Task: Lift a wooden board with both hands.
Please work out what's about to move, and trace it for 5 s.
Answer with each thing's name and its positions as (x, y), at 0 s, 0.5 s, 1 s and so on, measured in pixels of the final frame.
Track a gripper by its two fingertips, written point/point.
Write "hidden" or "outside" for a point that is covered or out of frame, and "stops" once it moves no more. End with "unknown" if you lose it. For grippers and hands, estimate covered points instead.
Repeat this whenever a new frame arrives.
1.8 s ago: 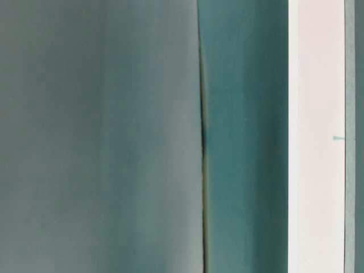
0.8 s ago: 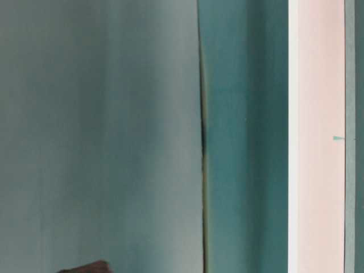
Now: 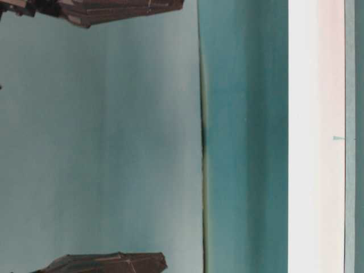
white wooden board: (316, 138) (316, 138) (316, 138) (316, 138) (316, 138) (316, 138) (315, 138) (270, 138) (215, 139) (125, 143) (39, 140)
left gripper: (166, 265)/(163, 259) (206, 272)/(194, 262) (262, 272)/(238, 259) (322, 272)/(285, 255) (343, 272)/(307, 261) (344, 272)/(308, 261) (337, 272)/(324, 269) (285, 272)/(275, 271) (223, 272)/(217, 272) (134, 272)/(130, 272) (50, 272)/(47, 272)
right gripper: (184, 1)/(181, 5) (216, 0)/(202, 19) (264, 2)/(239, 23) (315, 4)/(280, 24) (351, 2)/(312, 23) (351, 0)/(315, 18) (340, 5)/(327, 12) (299, 2)/(287, 11) (245, 1)/(236, 10) (154, 0)/(147, 7) (58, 0)/(55, 0)

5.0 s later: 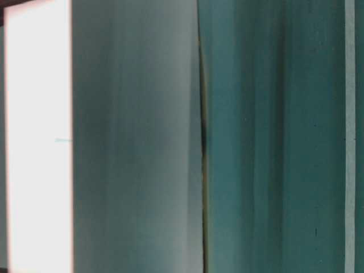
white wooden board: (39, 140) hidden hidden hidden (16, 142) (123, 141) (213, 141) (264, 143) (298, 145) (310, 140) (314, 138)
left gripper: (50, 272)/(47, 272) outside outside outside outside outside (235, 270)/(226, 264) (284, 270)/(274, 264) (318, 271)/(307, 266) (330, 270)/(318, 265) (335, 270)/(323, 264)
right gripper: (58, 0)/(55, 0) outside outside outside (30, 1)/(26, 3) (138, 9)/(130, 13) (229, 15)/(219, 20) (283, 19)/(271, 24) (319, 22)/(307, 27) (333, 15)/(321, 20) (339, 11)/(326, 17)

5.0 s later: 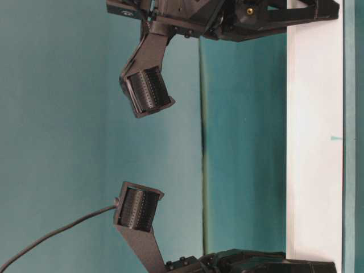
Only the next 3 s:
left gripper: (336, 270)/(323, 264) (336, 270)/(323, 264) (337, 270)/(323, 264) (326, 269)/(308, 259) (295, 268)/(266, 248) (197, 271)/(180, 249) outside
right gripper: (339, 11)/(326, 17) (344, 9)/(323, 18) (349, 7)/(320, 20) (343, 8)/(311, 22) (319, 13)/(293, 24) (201, 26)/(190, 35) (67, 23)/(63, 28)

